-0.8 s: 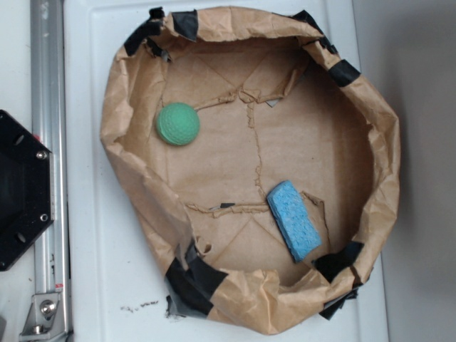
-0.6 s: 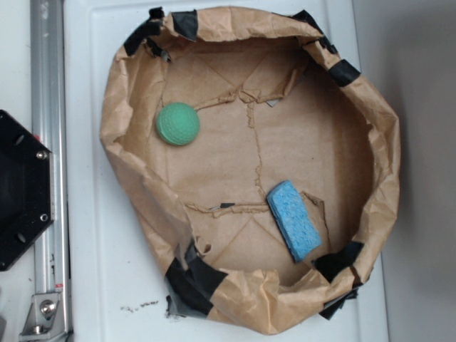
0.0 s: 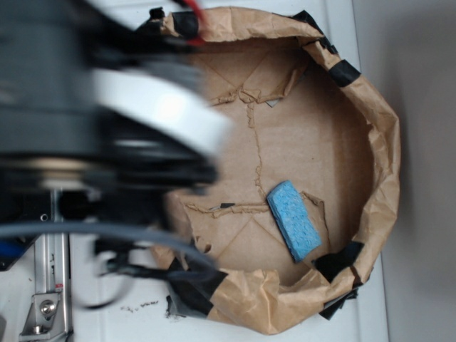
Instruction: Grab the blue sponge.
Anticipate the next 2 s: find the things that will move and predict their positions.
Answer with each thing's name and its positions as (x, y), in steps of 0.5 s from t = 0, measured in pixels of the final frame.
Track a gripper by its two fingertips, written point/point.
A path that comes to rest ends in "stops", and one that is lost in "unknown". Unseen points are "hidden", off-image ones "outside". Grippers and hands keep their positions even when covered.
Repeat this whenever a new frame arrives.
blue sponge: (294, 221) (294, 221) hidden (276, 222) (235, 155)
black robot gripper: (135, 192)/(139, 128) (254, 195)/(261, 137) (276, 229)/(292, 177) (269, 240)/(293, 209) (234, 175)/(247, 143)

